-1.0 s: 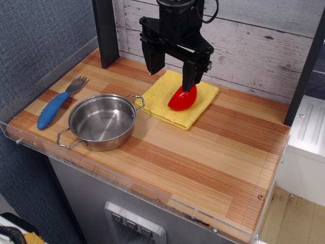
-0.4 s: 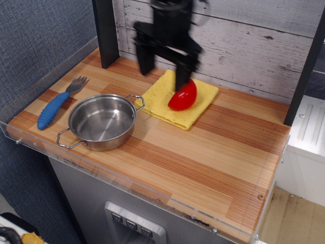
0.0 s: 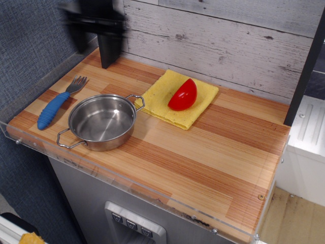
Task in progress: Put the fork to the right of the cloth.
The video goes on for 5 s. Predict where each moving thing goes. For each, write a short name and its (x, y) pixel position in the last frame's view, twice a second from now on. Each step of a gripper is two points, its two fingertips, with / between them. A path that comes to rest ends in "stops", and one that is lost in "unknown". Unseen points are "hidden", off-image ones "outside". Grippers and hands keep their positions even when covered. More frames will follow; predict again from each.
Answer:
blue-handled fork: (62, 103) (62, 103) (62, 103) (62, 103) (62, 103) (57, 99) (51, 95) (86, 65) (158, 60) (202, 100) (247, 140)
black robot gripper: (81, 52)/(112, 61) (48, 76)/(81, 84) (16, 100)/(49, 108) (19, 104)/(51, 112) (26, 113)/(56, 121) (27, 112)/(51, 117) (29, 110)/(45, 114) (64, 81)/(84, 87) (140, 74)/(159, 81) (182, 116)/(202, 126) (224, 158)/(245, 170)

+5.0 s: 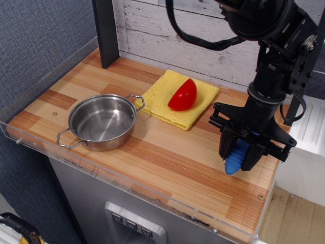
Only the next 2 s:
blue-handled fork: (247, 140) (225, 140) (221, 144) stops
black robot gripper: (224, 158)/(245, 170) (203, 158)/(227, 169) (193, 156)/(232, 172) (158, 78)/(200, 101) (113, 77)/(153, 95)

